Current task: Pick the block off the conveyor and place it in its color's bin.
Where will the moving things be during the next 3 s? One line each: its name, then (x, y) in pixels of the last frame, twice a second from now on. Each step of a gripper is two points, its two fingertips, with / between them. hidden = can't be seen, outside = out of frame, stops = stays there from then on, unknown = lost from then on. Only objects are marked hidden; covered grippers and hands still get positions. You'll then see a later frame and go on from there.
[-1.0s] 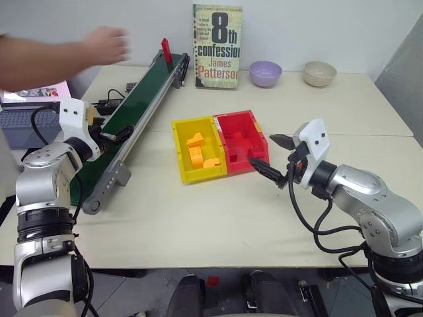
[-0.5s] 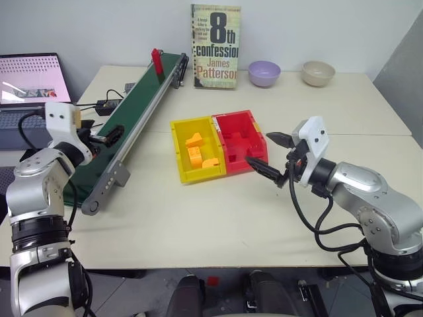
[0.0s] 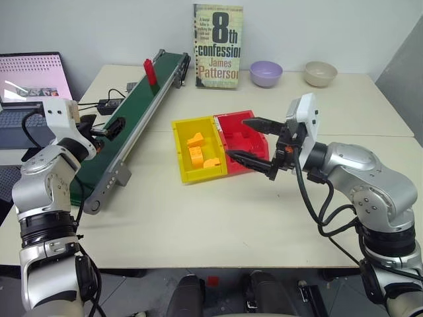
red block: (150, 72) (139, 85) (128, 99) (114, 117) (110, 129) (147, 124) (214, 122)
left gripper: (96, 115)/(124, 118) (100, 117)/(127, 120) (101, 116)/(127, 120) (100, 120)/(126, 122) (109, 118)/(125, 118) (153, 108)/(163, 112) (228, 108)/(235, 116)
right gripper: (242, 122)/(225, 152) (241, 124)/(225, 155) (242, 124)/(225, 154) (240, 124)/(224, 155) (245, 126)/(228, 156) (262, 132)/(242, 158) (292, 139)/(264, 157)

